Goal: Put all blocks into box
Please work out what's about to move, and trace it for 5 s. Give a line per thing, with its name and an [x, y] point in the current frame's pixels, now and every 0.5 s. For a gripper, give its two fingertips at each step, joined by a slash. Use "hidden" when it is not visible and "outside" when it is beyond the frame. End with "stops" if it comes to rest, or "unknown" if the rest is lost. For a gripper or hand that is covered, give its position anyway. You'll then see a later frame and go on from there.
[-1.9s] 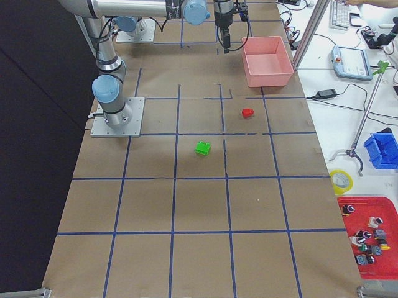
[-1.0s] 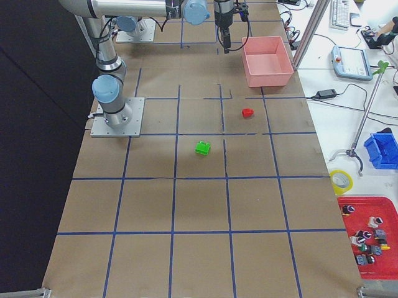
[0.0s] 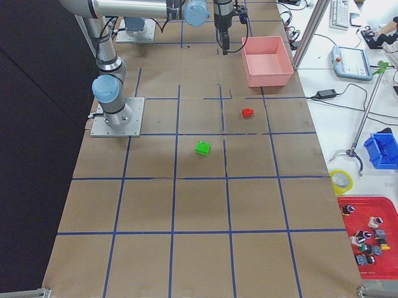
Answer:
robot's left gripper: outside outside outside outside [210, 1]/[199, 4] [211, 7]/[200, 10] [211, 11]/[201, 14] stops
robot's right gripper: [223, 43]/[225, 55] [221, 46]/[224, 58] [223, 61]/[228, 74] [215, 97]/[217, 112] [209, 121]/[208, 137] [206, 128]/[202, 143] [206, 135]/[202, 150] [205, 139]/[201, 154] [205, 141]/[202, 155] stops

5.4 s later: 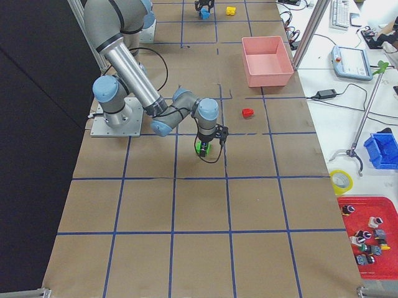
green block: [203, 148] [203, 148] [202, 147] [207, 144] [223, 133] [236, 117] [246, 100] [253, 87] [259, 74] [264, 63] hidden
robot's left gripper: [209, 14]/[201, 16] [208, 15]/[202, 16] [207, 14]/[204, 15] [208, 10]/[206, 11] outside/[214, 0] outside outside [256, 8]/[256, 9] [261, 31]/[261, 32] [261, 38]/[263, 42] [262, 26]/[265, 33]
robot's right gripper: [206, 142]/[202, 156] [205, 143]/[202, 156] [204, 145]/[202, 154] [207, 141]/[205, 151] [224, 131]/[223, 142] [243, 107]/[245, 117] [251, 83]/[255, 93] [260, 70]/[265, 79] [261, 65]/[266, 74] [263, 58]/[266, 68] [267, 48]/[270, 58]

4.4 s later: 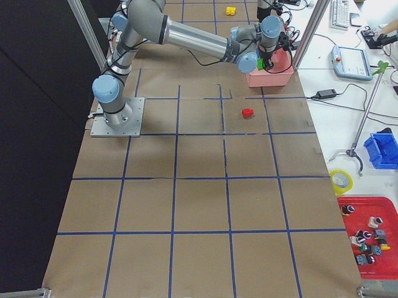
robot's left gripper: [262, 39]/[262, 41] [262, 29]/[265, 36] [258, 5]/[262, 12] outside outside outside outside [231, 3]/[230, 8] [230, 8]/[229, 14] stops
robot's right gripper: [262, 60]/[266, 70] [266, 49]/[270, 59] [269, 42]/[272, 53] [268, 42]/[272, 56] [268, 62]/[273, 75] [259, 85]/[262, 98] [251, 99]/[255, 111] [243, 104]/[246, 117] [244, 107]/[246, 119] [243, 109]/[245, 118] [245, 110]/[246, 115]

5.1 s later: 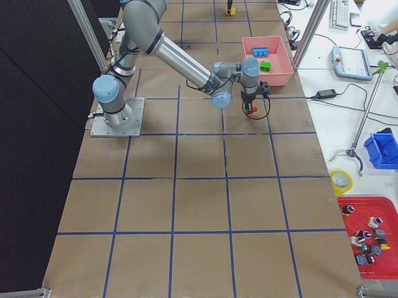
red block: [252, 110] [259, 98] [263, 83] [266, 67] [267, 55] [263, 55] [259, 57] [254, 58] stops
yellow block: [231, 11] [231, 11] [232, 8] [235, 5] [236, 2] hidden hidden [256, 8] [257, 25] [259, 44] [264, 52]
robot's left gripper: [230, 9]/[229, 14] [231, 10]/[230, 14] [231, 10]/[230, 14] [235, 4]/[234, 8] outside outside outside [254, 8]/[257, 12] [258, 36]/[263, 40] [257, 44]/[262, 49] [259, 33]/[265, 40]
robot's right gripper: [247, 109]/[248, 114] [253, 99]/[254, 104] [259, 77]/[260, 82] [262, 57]/[263, 62] [265, 50]/[265, 55] [266, 43]/[267, 56] [269, 45]/[271, 58] [265, 55]/[270, 68] [244, 52]/[249, 66] [223, 43]/[226, 56] [211, 47]/[213, 59]

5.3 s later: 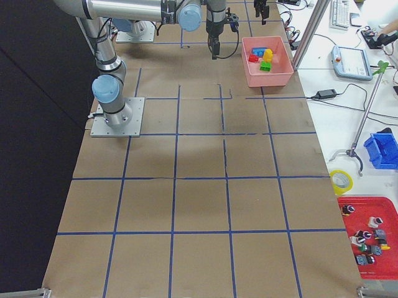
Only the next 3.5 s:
robot's left gripper: [258, 20]/[264, 27] outside/[247, 4] outside outside stops

